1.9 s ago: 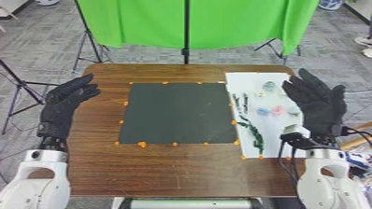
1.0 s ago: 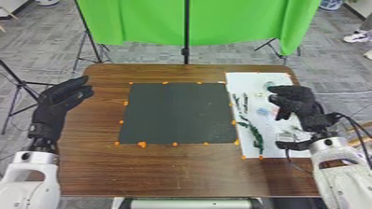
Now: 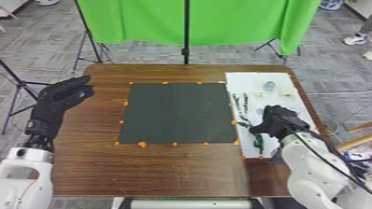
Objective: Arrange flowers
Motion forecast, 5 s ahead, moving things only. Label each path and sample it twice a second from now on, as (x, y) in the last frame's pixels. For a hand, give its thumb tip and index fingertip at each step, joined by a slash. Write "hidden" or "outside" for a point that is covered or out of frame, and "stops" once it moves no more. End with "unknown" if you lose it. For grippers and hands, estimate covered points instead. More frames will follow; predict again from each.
dark green fern sprig: (253, 134) (253, 134) (254, 137) (257, 128) (220, 111) (186, 109) (171, 117) (156, 124) (146, 128) (142, 129) (142, 129)
left hand: (81, 92)/(90, 77) (81, 95)/(91, 81) (70, 104)/(80, 91) (52, 120)/(63, 108) (49, 129)/(58, 118) (53, 130)/(63, 120) (60, 129)/(69, 119) (66, 127)/(76, 117) stops
right hand: (250, 130)/(263, 119) (252, 138)/(260, 129) (255, 145)/(257, 136) (257, 135)/(259, 127) (219, 116)/(222, 110) (184, 113)/(186, 107) (169, 121)/(170, 115) (154, 128)/(153, 123) (150, 133)/(148, 126) (153, 130)/(151, 119) (222, 78)/(231, 69)

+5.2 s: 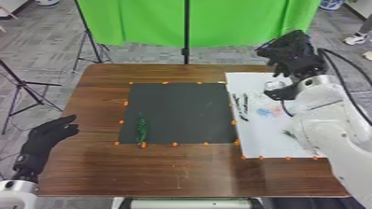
branching sprig with pale buds: (301, 137) (301, 137) (301, 137) (303, 134) (307, 130) (267, 110) (219, 102) (178, 117) (174, 122) stops
right hand: (257, 53)/(270, 44) (291, 104)/(307, 97) (291, 131)/(306, 124) (293, 133)/(304, 127) (298, 128)/(304, 123) (260, 109)/(264, 104) (213, 102)/(217, 96) (173, 117)/(176, 111) (170, 122)/(174, 116) stops

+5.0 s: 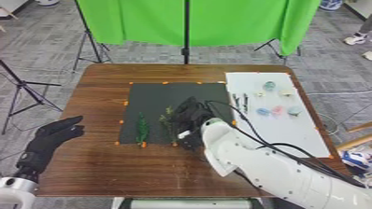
right hand: (171, 122)/(173, 116) (168, 123)/(172, 115) (169, 121)/(172, 109) (181, 116)/(179, 102) (200, 112)/(201, 100) (218, 108)/(222, 99) (233, 105)/(239, 98) (235, 107)/(237, 101) (231, 96)/(238, 87) (228, 98)/(239, 88) (229, 109)/(240, 101)

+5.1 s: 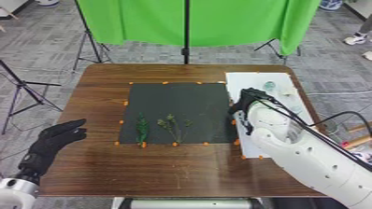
forked green sprig: (241, 113) hidden (235, 105) (224, 109) (212, 112) (205, 117) (206, 122) (207, 124) stops
right hand: (230, 111)/(240, 103) (237, 113)/(240, 107) (231, 106)/(234, 100) (221, 110)/(224, 104) (212, 114)/(214, 108) (205, 119)/(208, 113) (206, 126)/(208, 121) (208, 128)/(211, 122) (209, 127)/(214, 120) (211, 126)/(219, 119) (213, 133)/(226, 125)

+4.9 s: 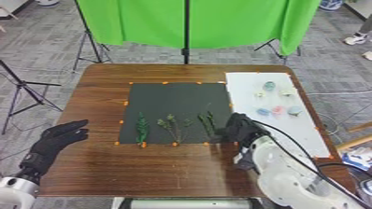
light blue flower: (263, 111) (263, 111) (263, 111) hidden hidden (263, 113) (249, 101) (230, 86) (171, 79) (121, 96) (115, 114)
left hand: (77, 132)/(87, 121) (78, 132)/(88, 121) (78, 132)/(88, 121) (78, 132)/(88, 121) (78, 131)/(88, 121) (78, 131)/(88, 120) (59, 122)/(74, 114) (35, 111)/(57, 105) (29, 106)/(53, 102) (40, 107)/(60, 103) (51, 107)/(71, 103)
right hand: (215, 132)/(227, 124) (207, 135)/(221, 128) (206, 132)/(219, 123) (229, 112)/(240, 106) (243, 114)/(251, 108) (258, 116)/(263, 110) (248, 104)/(251, 98) (231, 88)/(234, 82) (174, 80)/(173, 73) (126, 96)/(122, 90) (119, 114)/(114, 108)

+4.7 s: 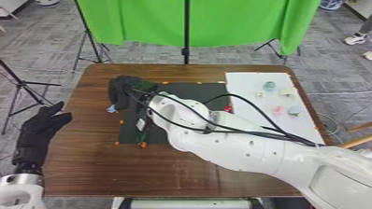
light blue flower: (112, 109) (117, 118) (123, 122) (130, 127) stops
left hand: (44, 108)/(63, 103) (55, 107)/(76, 103) (54, 110)/(76, 106) (53, 111)/(75, 107) (51, 113)/(73, 108) (48, 114)/(71, 110) (48, 115)/(69, 112) (47, 116)/(69, 113) (48, 117)/(70, 114) stops
right hand: (117, 108)/(112, 102) (121, 118)/(115, 111) (127, 121)/(121, 115) (133, 125)/(123, 117) (137, 121)/(127, 112) (178, 84)/(179, 66) (233, 84)/(242, 69) (260, 105)/(268, 93) (265, 112)/(271, 101) (270, 117)/(274, 109) (272, 106)/(274, 99)

